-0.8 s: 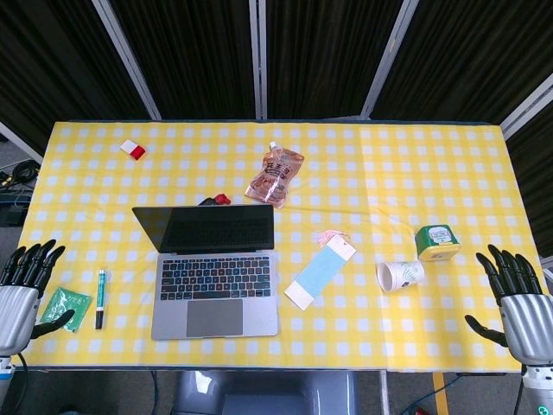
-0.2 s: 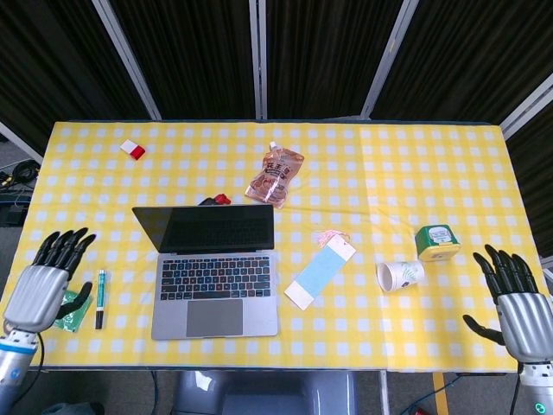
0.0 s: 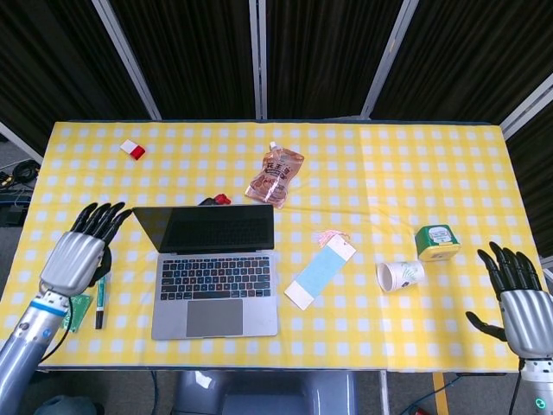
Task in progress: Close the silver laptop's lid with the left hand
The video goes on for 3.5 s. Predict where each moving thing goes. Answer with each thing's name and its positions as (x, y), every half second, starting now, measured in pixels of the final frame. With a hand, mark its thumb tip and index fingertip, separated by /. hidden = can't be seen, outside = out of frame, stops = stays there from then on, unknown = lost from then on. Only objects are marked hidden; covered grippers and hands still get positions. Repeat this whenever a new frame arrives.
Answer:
silver laptop: (213, 271) (213, 271) (214, 277) (215, 287) (216, 295) stops
left robot hand: (107, 248)/(131, 211) (174, 230)/(202, 191) (175, 246)/(206, 209) (177, 272)/(211, 237) (182, 307)/(218, 274) (191, 324)/(226, 297) (194, 329)/(227, 303) (166, 274)/(180, 228)

